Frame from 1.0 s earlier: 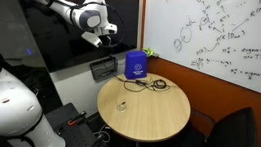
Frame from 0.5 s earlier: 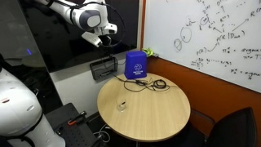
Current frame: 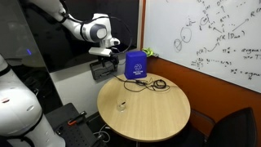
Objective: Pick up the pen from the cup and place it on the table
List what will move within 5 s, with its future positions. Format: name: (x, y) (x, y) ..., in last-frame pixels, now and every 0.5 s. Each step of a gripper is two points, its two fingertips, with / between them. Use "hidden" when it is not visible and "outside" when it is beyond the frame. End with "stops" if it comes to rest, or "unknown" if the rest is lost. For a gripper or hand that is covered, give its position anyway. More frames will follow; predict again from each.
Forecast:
marker pen with black cap: (122, 105) (122, 105) (122, 105) (122, 105) (122, 105) (122, 105) (122, 105) (122, 105) (122, 104) (122, 103) (124, 99)
gripper: (115, 68)/(105, 67) (121, 80)/(110, 82) (122, 81)/(111, 82) (120, 89)/(109, 92) (120, 96)/(113, 98) (122, 98)/(117, 100) (124, 99)/(120, 101) (123, 102)/(120, 103) (123, 103)/(121, 105) (123, 103)/(122, 104) (125, 98)/(124, 99)

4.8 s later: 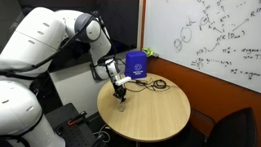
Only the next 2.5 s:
marker pen with black cap: (122, 101) (126, 96) (130, 98) (133, 97) (135, 100) (137, 104)
gripper: (124, 101)/(123, 102) (128, 95)/(126, 96) (131, 100)/(129, 100) (133, 98)/(132, 98) (137, 97)/(132, 97) (137, 88)/(127, 88)

